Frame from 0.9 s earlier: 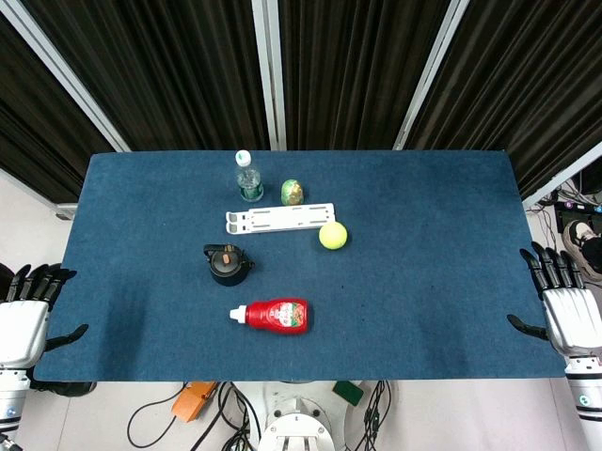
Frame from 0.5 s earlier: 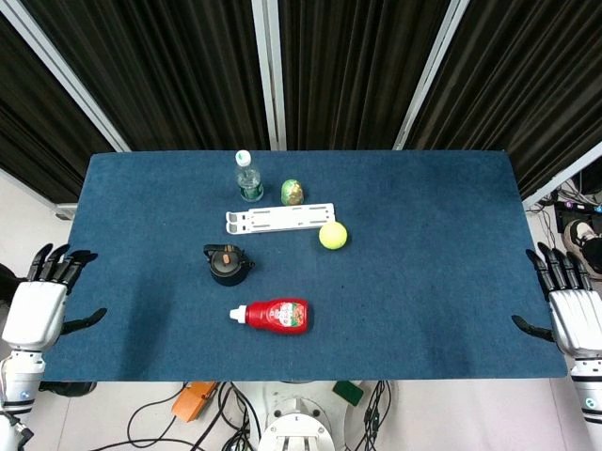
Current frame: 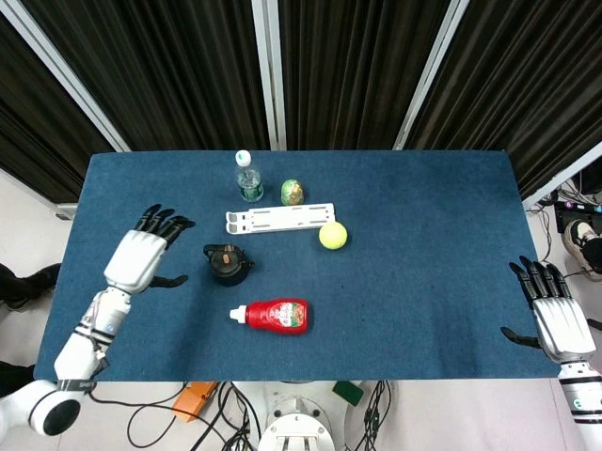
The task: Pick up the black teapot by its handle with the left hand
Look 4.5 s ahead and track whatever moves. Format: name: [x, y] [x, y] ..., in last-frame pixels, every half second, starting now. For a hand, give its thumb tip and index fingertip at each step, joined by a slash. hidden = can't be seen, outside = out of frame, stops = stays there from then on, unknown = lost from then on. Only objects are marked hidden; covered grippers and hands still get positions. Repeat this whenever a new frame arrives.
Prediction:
black teapot: [229, 264] [229, 264] [229, 264] [229, 264] [227, 265] [216, 257] [201, 251] [193, 245] [184, 243] [183, 247]
left robot hand: [186, 277]/[194, 224] [216, 278]/[231, 233] [229, 271]/[232, 241] [239, 270]/[231, 251] [247, 273]/[227, 255] [240, 258]/[214, 244] [224, 233]/[199, 233] [209, 225]/[193, 230] [204, 229]/[190, 232] [205, 233]/[192, 235]
right robot hand: [501, 328]/[511, 264] [505, 331]/[515, 266] [505, 331]/[515, 267] [505, 330]/[515, 266] [507, 328]/[518, 264] [508, 329]/[520, 266] stops

